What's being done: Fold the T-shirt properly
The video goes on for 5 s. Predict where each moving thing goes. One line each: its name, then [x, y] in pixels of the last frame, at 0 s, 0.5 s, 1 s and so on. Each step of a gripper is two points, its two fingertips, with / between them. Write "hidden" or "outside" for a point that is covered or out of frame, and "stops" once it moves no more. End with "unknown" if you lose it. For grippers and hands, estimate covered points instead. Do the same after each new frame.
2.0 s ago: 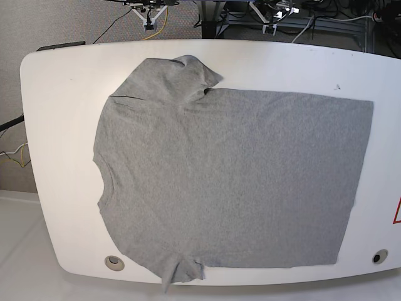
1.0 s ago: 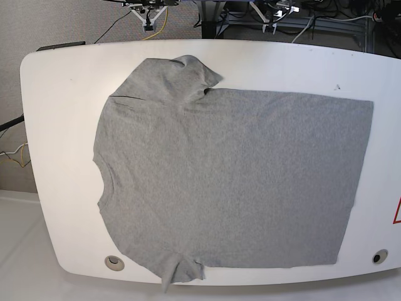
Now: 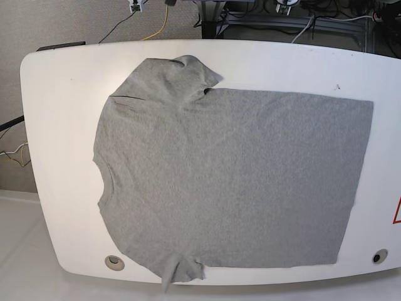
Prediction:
robot's left gripper: [277, 0]/[277, 0] outside outside outside outside outside outside [287, 18]/[287, 18] [313, 41]/[313, 41] [336, 65]/[324, 61] [316, 85]/[303, 80]
robot's right gripper: outside outside outside outside outside outside outside [125, 12]/[124, 12] [121, 35]/[120, 35] [126, 49]/[125, 49] [136, 73]/[133, 73]

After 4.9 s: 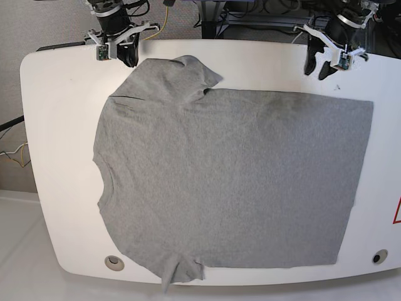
robot's left gripper: [320, 81]/[308, 76] [331, 100]/[318, 96] [346, 107]/[333, 104] [350, 107]/[337, 104] [365, 111]/[352, 109] [368, 114]/[355, 113] [369, 114]/[357, 113] stops
robot's right gripper: [135, 67]/[133, 67] [133, 91]/[127, 91] [133, 97]/[114, 98] [140, 92]/[119, 94] [141, 97]/[123, 98] [143, 92]/[127, 91] [152, 86]/[135, 86] [140, 90]/[124, 88] [146, 86]/[130, 85] [148, 86]/[131, 84] [141, 82]/[140, 81]

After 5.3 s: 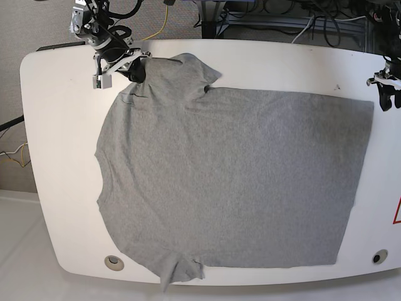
robot's left gripper: [396, 108]/[384, 110] [387, 100]/[374, 102] [394, 108]/[378, 111] outside/[390, 111] [395, 112]/[383, 118] [385, 104]/[374, 110] [381, 101]/[369, 107] [371, 103]/[360, 107] [370, 104]/[362, 107] [364, 104]/[364, 104] [366, 108]/[356, 112]

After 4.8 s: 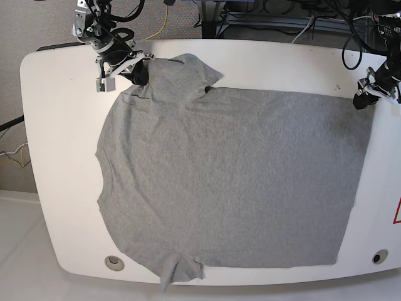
robot's left gripper: [369, 105]/[360, 109] [362, 110]/[353, 113] [367, 114]/[356, 116] [367, 111]/[355, 113] [367, 111]/[356, 114] [362, 110]/[361, 110] [364, 104]/[355, 106] [386, 108]/[379, 110] [379, 103]/[374, 106] [377, 121]/[371, 123] [389, 112]/[383, 115]
robot's right gripper: [144, 84]/[144, 84] [145, 84]/[144, 84] [145, 85]/[144, 85] [145, 85]/[144, 85] [145, 85]/[144, 85] [144, 85]/[144, 85] [144, 84]/[143, 84] [145, 85]/[144, 85] [148, 90]/[147, 90] [148, 94]/[148, 94] [148, 95]/[147, 95]

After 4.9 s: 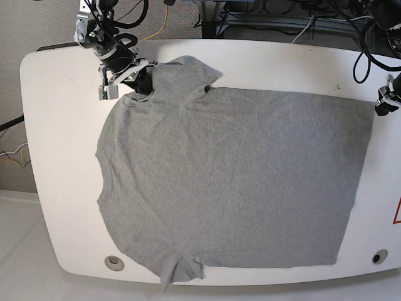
robot's left gripper: [388, 113]/[382, 116] [384, 105]/[377, 108] [383, 109]/[377, 111] [384, 110]/[378, 112] [383, 109]/[377, 112] [371, 115]/[365, 117] [364, 116]/[358, 118] [360, 115]/[360, 115] [361, 115]/[360, 115] [361, 114]/[360, 114] [360, 110]/[359, 110]
robot's right gripper: [148, 94]/[148, 94] [148, 96]/[147, 96] [147, 96]/[147, 96] [147, 96]/[146, 96] [147, 97]/[146, 97] [147, 97]/[146, 97] [145, 97]/[145, 97] [145, 97]/[145, 97] [145, 97]/[145, 97] [145, 97]/[145, 97] [140, 96]/[139, 96]

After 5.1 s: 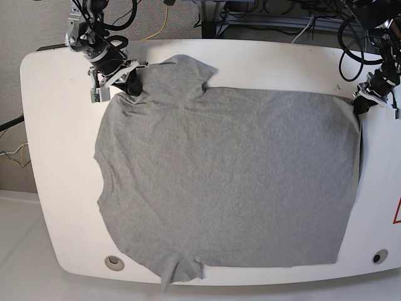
grey T-shirt: [223, 171] [219, 169] [212, 166] [207, 163] [207, 162] [208, 160] [208, 157] [211, 153] [218, 147] [225, 140] [224, 143]
robot's left gripper: [359, 108]/[358, 108] [345, 105]/[344, 105] [329, 104]/[328, 104] [329, 98]/[328, 98] [337, 86]/[337, 86] [343, 79]/[343, 80] [346, 74]/[345, 74] [350, 70]/[349, 70] [367, 61]/[367, 61] [369, 65]/[369, 65] [373, 81]/[372, 81]
robot's right gripper: [139, 96]/[138, 96] [126, 91]/[125, 91] [112, 90]/[112, 90] [104, 86]/[103, 86] [104, 82]/[103, 82] [104, 78]/[104, 78] [105, 74]/[105, 74] [110, 70]/[110, 70] [115, 66]/[114, 66] [114, 81]/[114, 81] [113, 100]/[113, 100]

